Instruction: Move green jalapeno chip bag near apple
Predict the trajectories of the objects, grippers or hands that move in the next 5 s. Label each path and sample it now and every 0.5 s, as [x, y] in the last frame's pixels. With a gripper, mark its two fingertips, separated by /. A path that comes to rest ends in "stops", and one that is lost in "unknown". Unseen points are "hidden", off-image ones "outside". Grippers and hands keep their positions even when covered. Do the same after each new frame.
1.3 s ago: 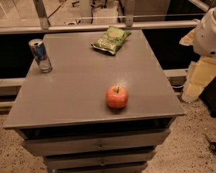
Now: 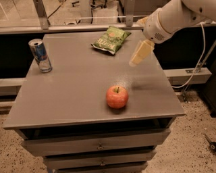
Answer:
green jalapeno chip bag: [111, 40] [111, 40] [111, 40] [111, 40] [111, 40] [111, 40] [110, 40] [107, 39] [107, 37] [108, 36] [108, 35]
robot gripper: [132, 64]/[137, 22] [130, 64]/[136, 23] [126, 61]/[136, 22] [119, 54]/[137, 23] [116, 50]/[137, 26] [113, 46]/[133, 28] [108, 45]/[127, 30] [107, 43]/[118, 34] [109, 39]/[113, 36] [113, 35]/[115, 33] [114, 34]/[115, 33]

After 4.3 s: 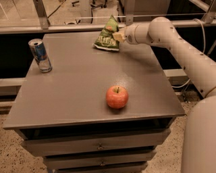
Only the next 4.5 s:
green jalapeno chip bag: [108, 36] [108, 35] [108, 40] [108, 46] [112, 55] [115, 64] [116, 68] [115, 70] [115, 72] [115, 73]
robot gripper: [113, 35]/[114, 33] [114, 35]/[115, 33] [115, 39]/[116, 37] [116, 44]/[117, 42] [118, 51]/[119, 48] [122, 59]/[123, 57] [123, 64]/[124, 61] [123, 67]/[124, 64] [124, 74]/[127, 58] [129, 79]/[134, 45]

